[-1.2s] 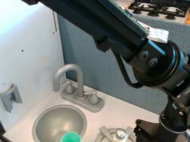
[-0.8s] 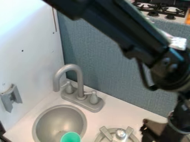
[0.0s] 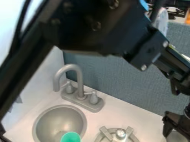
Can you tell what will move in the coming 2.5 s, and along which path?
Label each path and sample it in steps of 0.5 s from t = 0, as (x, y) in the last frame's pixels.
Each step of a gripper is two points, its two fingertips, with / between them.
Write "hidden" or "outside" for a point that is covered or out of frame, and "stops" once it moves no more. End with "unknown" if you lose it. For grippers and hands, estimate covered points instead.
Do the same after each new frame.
grey metal can: (176, 139) (176, 139) (176, 139) (166, 137) (150, 133) (140, 125)
black robot gripper: (165, 136)/(187, 141) (168, 141)/(188, 141) (169, 140)/(188, 141) (158, 136)/(176, 141) (142, 131)/(159, 141) (131, 122)/(148, 135)

